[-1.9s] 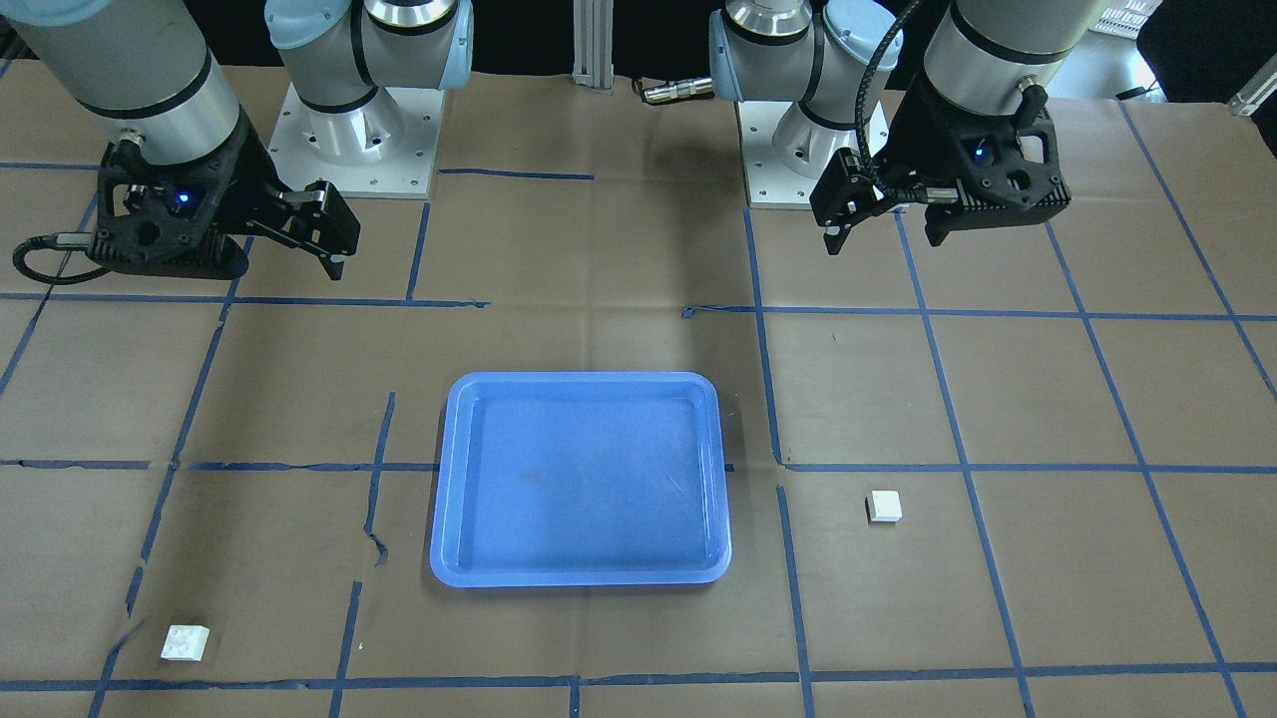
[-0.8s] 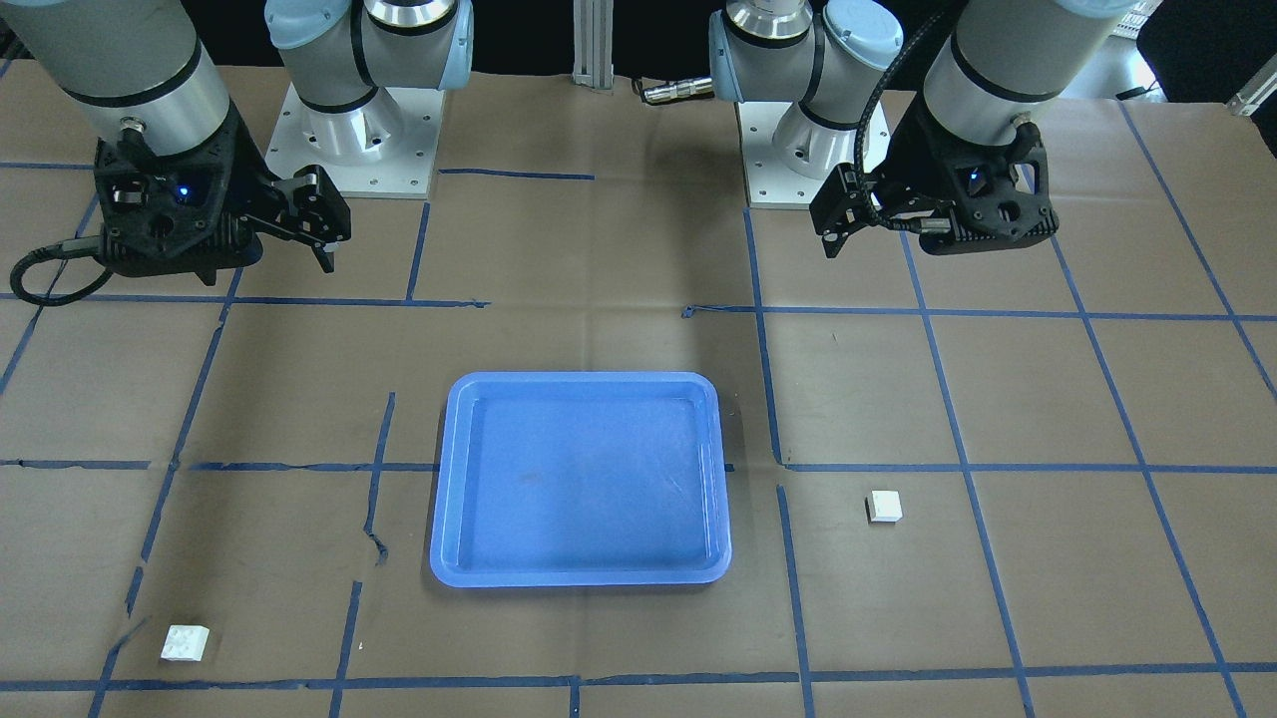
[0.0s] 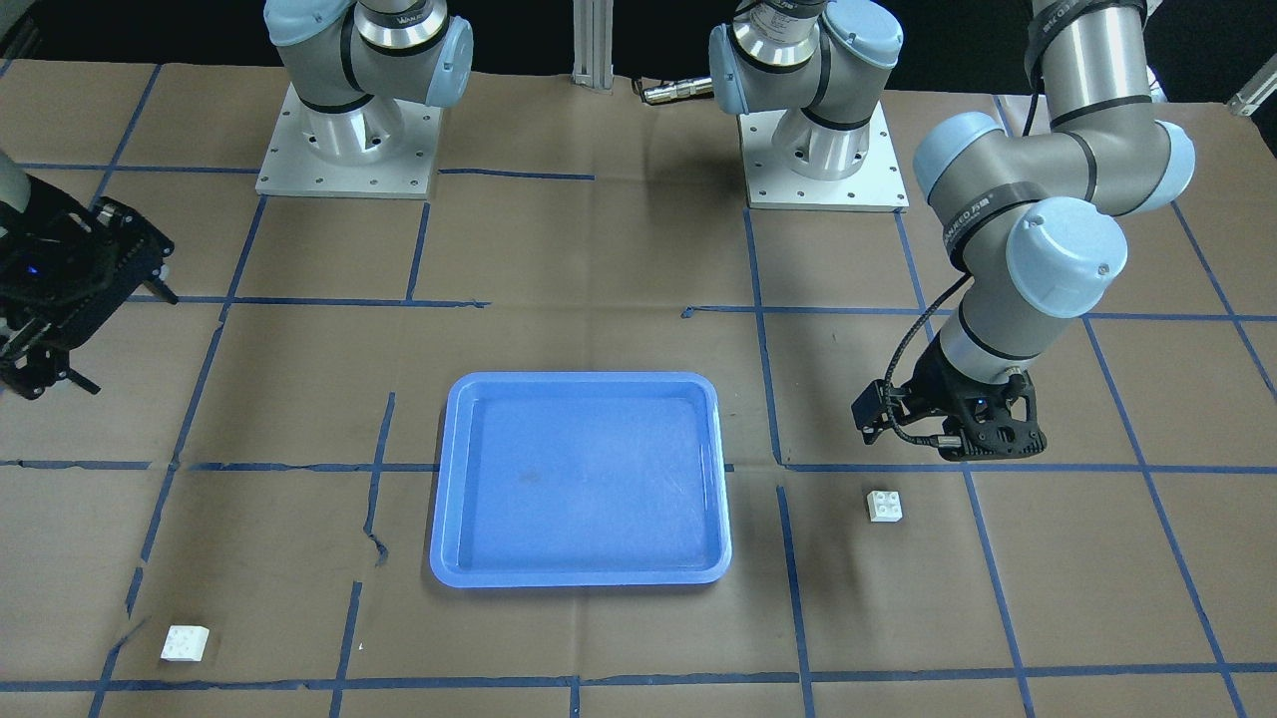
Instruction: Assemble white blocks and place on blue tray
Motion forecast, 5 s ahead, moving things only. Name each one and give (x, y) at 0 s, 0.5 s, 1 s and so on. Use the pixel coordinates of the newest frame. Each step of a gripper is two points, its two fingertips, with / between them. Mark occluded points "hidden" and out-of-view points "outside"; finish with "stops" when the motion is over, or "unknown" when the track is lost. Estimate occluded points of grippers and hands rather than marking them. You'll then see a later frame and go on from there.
white block: (884, 507) (884, 507) (884, 507) (884, 507) (884, 509) (886, 518) (760, 501) (675, 483) (626, 469) (607, 460) (607, 458)
white block: (184, 642) (184, 642) (184, 642) (184, 642) (184, 642) (184, 642) (184, 642) (185, 641) (183, 639) (183, 629) (202, 584)
robot's left gripper: (940, 432)/(866, 435) (934, 471)/(864, 471) (927, 498)/(860, 498) (910, 509)/(858, 508) (897, 513)/(870, 511) (902, 522)/(873, 513) (780, 516)/(759, 494) (660, 490)/(652, 464) (622, 487)/(620, 462) (603, 475)/(601, 450) (605, 488)/(596, 432)
robot's right gripper: (167, 307)/(93, 387) (81, 406)/(27, 500) (60, 549)/(10, 651) (124, 593)/(95, 687) (174, 596)/(151, 685) (186, 596)/(165, 683) (198, 596)/(181, 671) (193, 604)/(178, 664) (191, 613)/(179, 657) (179, 623)/(170, 657) (177, 596)/(165, 633)

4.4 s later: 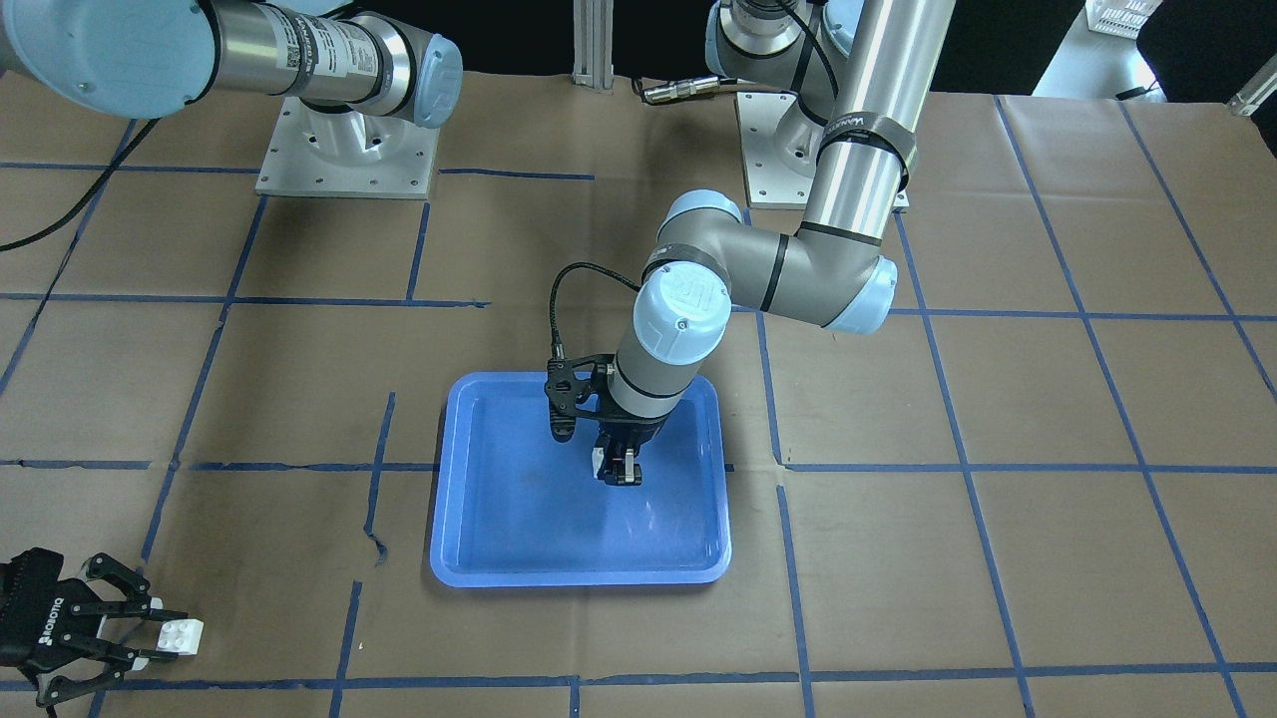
white block: (180, 636) (199, 591) (219, 546) (346, 507) (478, 469) (546, 459) (564, 466) (576, 462) stops
robot's left gripper: (604, 476)/(602, 451) (604, 483)/(597, 439) (610, 461)/(597, 390) (663, 359)/(638, 283) (748, 305)/(686, 243) (853, 275)/(756, 239) (891, 249)/(787, 232) (889, 236)/(788, 229) (890, 214)/(790, 211) stops
robot's right gripper: (182, 622)/(173, 656) (173, 606)/(160, 642) (226, 533)/(214, 567) (345, 487)/(336, 518) (489, 454)/(486, 482) (557, 444)/(556, 470) (564, 456)/(563, 481) (575, 453)/(574, 477) stops

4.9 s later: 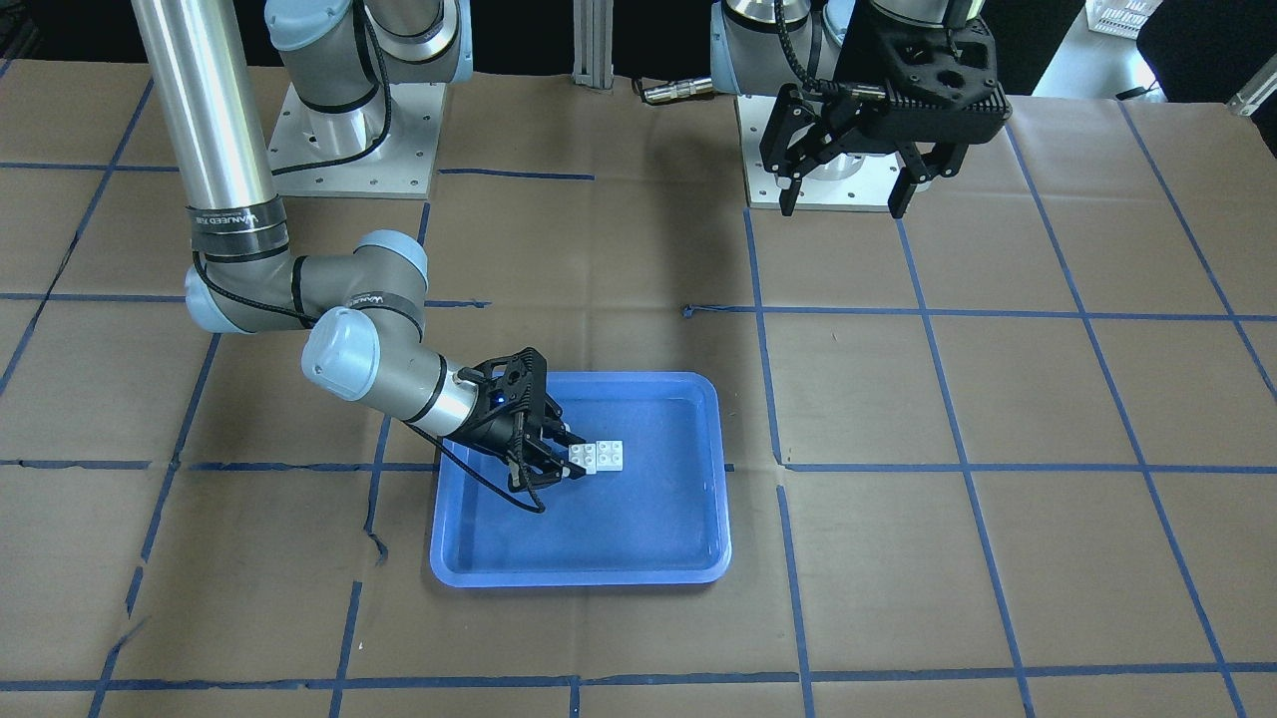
robot's right gripper: (582, 448)/(581, 472) (581, 447)/(580, 472) (582, 447)/(581, 472) (582, 446)/(581, 471) (582, 443)/(581, 467) (583, 445)/(582, 469) (583, 445)/(582, 470) (583, 434)/(581, 477) (576, 432)/(570, 498) (533, 434)/(515, 504) (439, 407)/(381, 470)

